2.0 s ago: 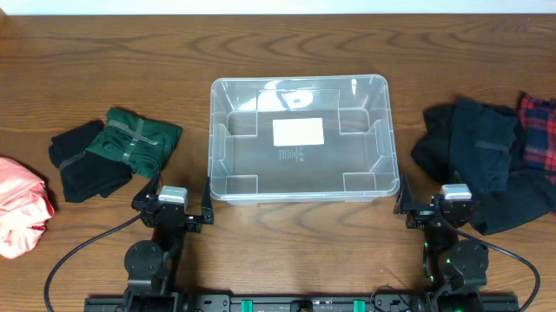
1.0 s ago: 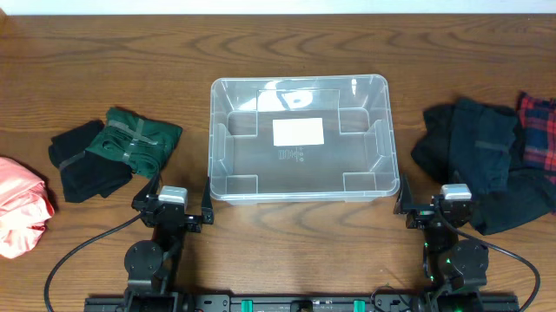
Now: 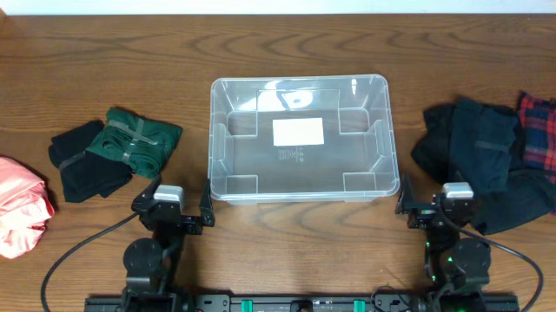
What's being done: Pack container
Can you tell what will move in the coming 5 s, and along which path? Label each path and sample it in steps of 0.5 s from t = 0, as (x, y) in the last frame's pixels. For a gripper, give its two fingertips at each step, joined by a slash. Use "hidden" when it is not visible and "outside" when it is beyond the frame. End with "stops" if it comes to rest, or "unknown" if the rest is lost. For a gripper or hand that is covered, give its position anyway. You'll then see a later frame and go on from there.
dark navy taped garment: (481, 146) (481, 146) (481, 146) (481, 146) (485, 140) (422, 36) (330, 98) (277, 136) stops
large black garment: (484, 166) (484, 166) (484, 166) (484, 166) (485, 163) (469, 156) (469, 156) (469, 156) (469, 156) (460, 151) (413, 127)
robot's left gripper: (162, 178)/(207, 181) (150, 167)/(198, 162) (136, 161)/(180, 146) stops
robot's right gripper: (407, 172)/(457, 173) (440, 135)/(497, 139) (454, 137)/(507, 140) (452, 161)/(489, 162) (476, 151)/(478, 152) (414, 78)/(416, 78) (300, 123)/(301, 121) (293, 129)/(318, 95) (431, 122)/(481, 117) (435, 163)/(480, 159) (461, 156)/(462, 156)

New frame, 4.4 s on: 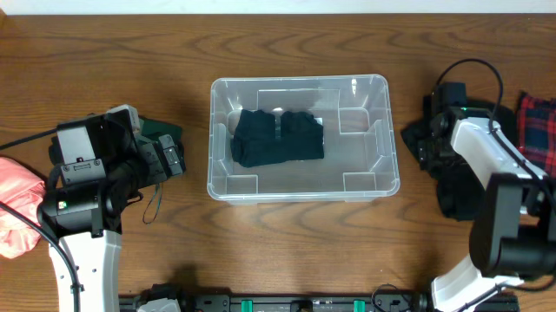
large black garment: (469, 156) (423, 132) (376, 108) (336, 94) (321, 120) (308, 140) stops
red plaid shirt: (540, 153) (540, 153) (540, 153) (540, 153) (540, 153) (540, 153) (540, 153) (540, 153) (540, 153) (540, 153) (491, 62)
robot's right gripper: (437, 163)/(481, 159) (458, 159)/(460, 158) (469, 107)/(470, 107) (337, 121)/(338, 120) (303, 161)/(314, 142) (403, 86)/(463, 73) (530, 136)/outside (512, 144)/(553, 160) (527, 147)/(550, 157) (536, 148)/(545, 152) (468, 75)/(478, 74)

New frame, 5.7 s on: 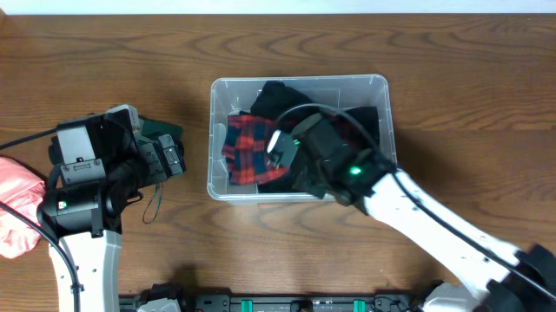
green taped garment: (135, 142) (135, 142) (135, 142) (135, 142) (135, 142) (135, 142) (140, 142) (139, 102) (280, 101) (356, 139) (357, 152)
robot's left gripper: (138, 160)/(181, 145) (138, 160)/(181, 145) (138, 160)/(181, 145) (138, 160)/(181, 145) (118, 164)/(160, 142) (109, 170)/(137, 140) (138, 150)/(142, 146) (127, 111)/(129, 109) (292, 112)/(294, 113) (348, 157)/(350, 158) (302, 134)/(335, 145)
robot's right gripper: (297, 168)/(300, 162) (279, 157)/(295, 126) (322, 154)/(322, 154) (323, 165)/(327, 163) (352, 111)/(401, 95) (381, 120)/(431, 111) (381, 119)/(431, 111) (448, 103)/(504, 112) (494, 112)/(544, 139) (492, 113)/(541, 140) (490, 113)/(539, 139)

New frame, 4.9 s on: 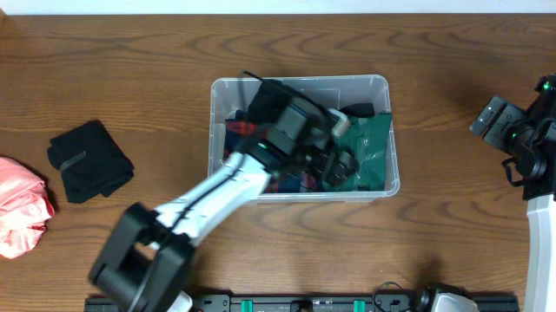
small black taped garment: (89, 161) (89, 161) (89, 161) (121, 147) (173, 124) (226, 101) (280, 130) (302, 141) stops
robot's left gripper: (322, 149)/(354, 164) (147, 112)/(189, 98) (45, 170)/(69, 135) (70, 181)/(87, 153) (101, 148)/(102, 146) (212, 104)/(214, 104) (292, 140)/(294, 139) (243, 122)/(281, 114) (21, 180)/(40, 135) outside (6, 227)/(8, 205)

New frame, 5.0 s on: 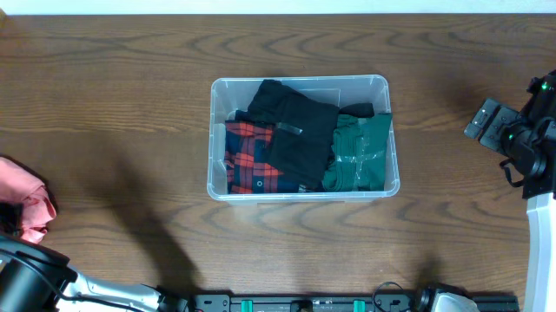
pink satin garment: (16, 206) (41, 160) (112, 139) (185, 138) (242, 136) stops
robot's left gripper: (6, 227)/(8, 205) (40, 169)/(40, 167) (164, 83)/(166, 82) (250, 131)/(252, 130) (245, 156)/(246, 155) (218, 118)/(238, 110) (235, 86)/(238, 86) (243, 101)/(248, 100) (299, 95)/(304, 96) (287, 117)/(301, 119) (134, 107)/(181, 92)
robot's right gripper: (482, 116)/(531, 140) (481, 116)/(532, 139) (481, 117)/(532, 139) (481, 117)/(531, 140) (481, 118)/(531, 140) (481, 118)/(531, 140) (477, 118)/(527, 140) (477, 118)/(527, 140) (476, 117)/(526, 139) (469, 118)/(520, 136) (414, 101)/(466, 99)

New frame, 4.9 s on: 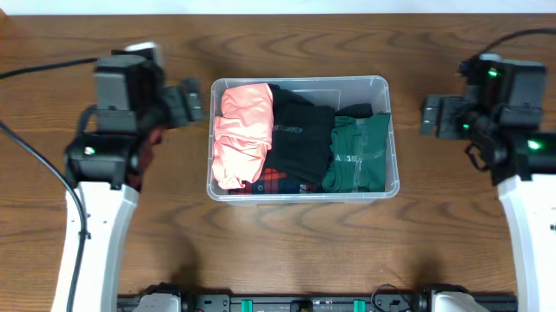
robot's left gripper: (148, 99)/(196, 88) (114, 136)/(163, 118) (113, 217)/(165, 202) (122, 242)/(172, 226) (122, 242)/(172, 227) (122, 242)/(173, 227) (122, 242)/(173, 227) (122, 241)/(173, 226) (148, 191)/(191, 183) (149, 179)/(192, 173) (149, 179)/(192, 174)
robot's right gripper: (424, 106)/(476, 107) (418, 108)/(471, 104) (422, 194)/(478, 191) (418, 219)/(472, 216) (416, 220)/(470, 217) (399, 180)/(449, 173) stops

